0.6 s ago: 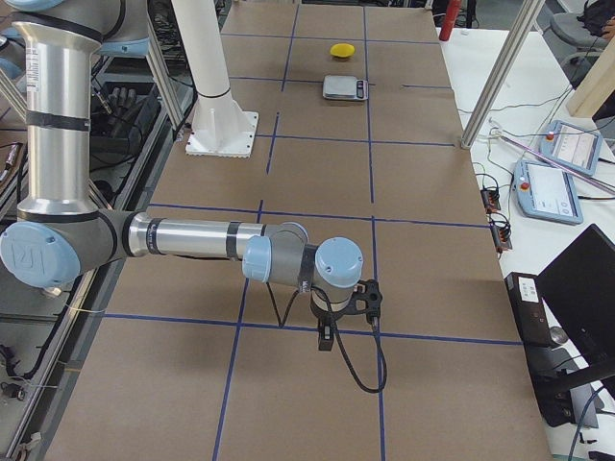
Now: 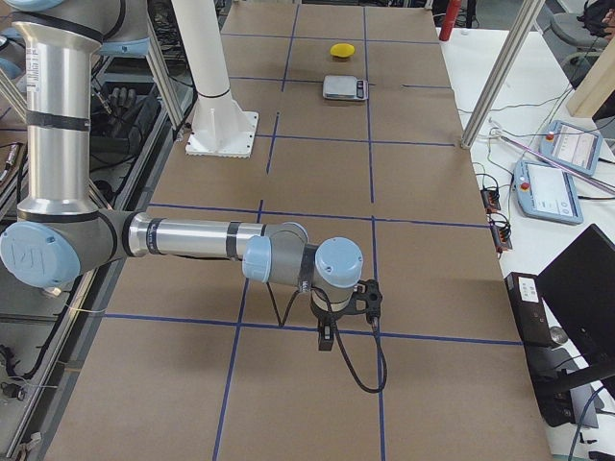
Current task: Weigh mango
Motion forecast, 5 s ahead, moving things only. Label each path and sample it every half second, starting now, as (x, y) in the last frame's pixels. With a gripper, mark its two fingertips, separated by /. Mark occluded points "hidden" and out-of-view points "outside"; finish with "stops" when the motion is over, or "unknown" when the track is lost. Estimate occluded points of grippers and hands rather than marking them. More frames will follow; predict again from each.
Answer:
yellow mango: (342, 50) (342, 50) (342, 50) (342, 50) (342, 50) (342, 50) (342, 50) (343, 55) (345, 62) (347, 69) (345, 73)
right gripper: outside outside (349, 13)/(349, 8) (346, 28)/(346, 24) (343, 44)/(343, 39) (341, 53)/(341, 49) (340, 54)/(340, 50) (340, 60)/(341, 55) (342, 67)/(343, 62) (344, 75)/(345, 69) (348, 69)/(349, 63)

